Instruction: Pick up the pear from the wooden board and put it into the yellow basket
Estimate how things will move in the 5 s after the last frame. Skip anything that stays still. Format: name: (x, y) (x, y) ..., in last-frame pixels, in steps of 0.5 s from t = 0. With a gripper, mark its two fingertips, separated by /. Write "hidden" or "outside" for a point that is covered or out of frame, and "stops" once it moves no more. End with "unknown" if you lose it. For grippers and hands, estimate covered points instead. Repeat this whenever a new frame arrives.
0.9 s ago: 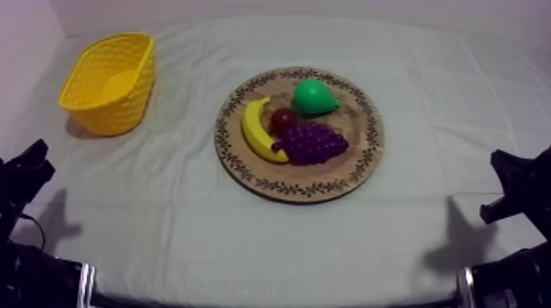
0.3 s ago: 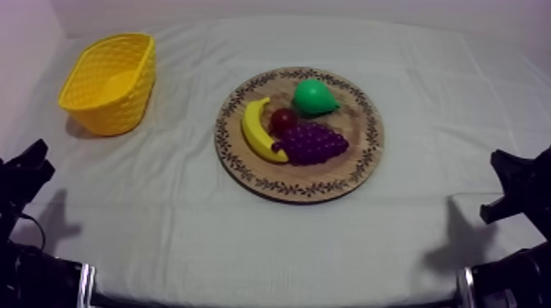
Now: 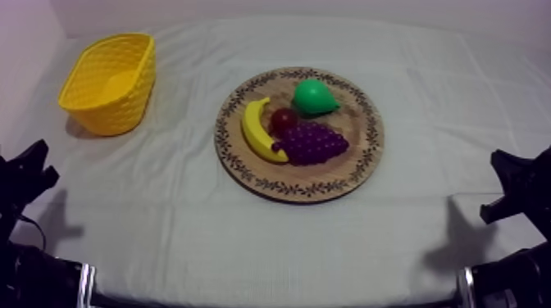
robot's left gripper: (38, 145)/(38, 145) (27, 133)/(27, 133) (9, 52)/(9, 52) outside outside outside (306, 22)/(310, 28) (298, 18)/(323, 71) (302, 46)/(323, 94) (302, 73)/(317, 118) (302, 80)/(316, 121)

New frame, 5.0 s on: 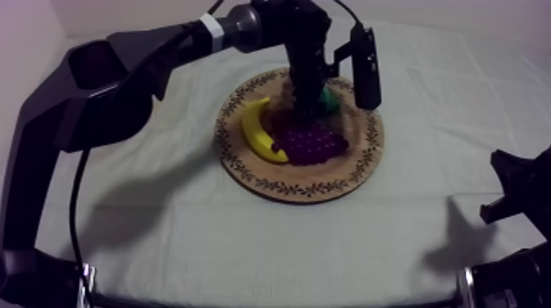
green toy pear: (317, 99) (277, 61) (238, 23) (168, 0) (104, 17) (93, 66) (118, 97) (131, 88) stops
robot's left gripper: (302, 80)/(316, 121) (303, 84)/(314, 113) (268, 26)/(288, 53) outside (80, 10)/(108, 16) (72, 34)/(106, 39) (54, 21)/(97, 25) (40, 3)/(52, 1) (16, 81)/(17, 81) (41, 147)/(41, 147) (40, 145)/(40, 145)

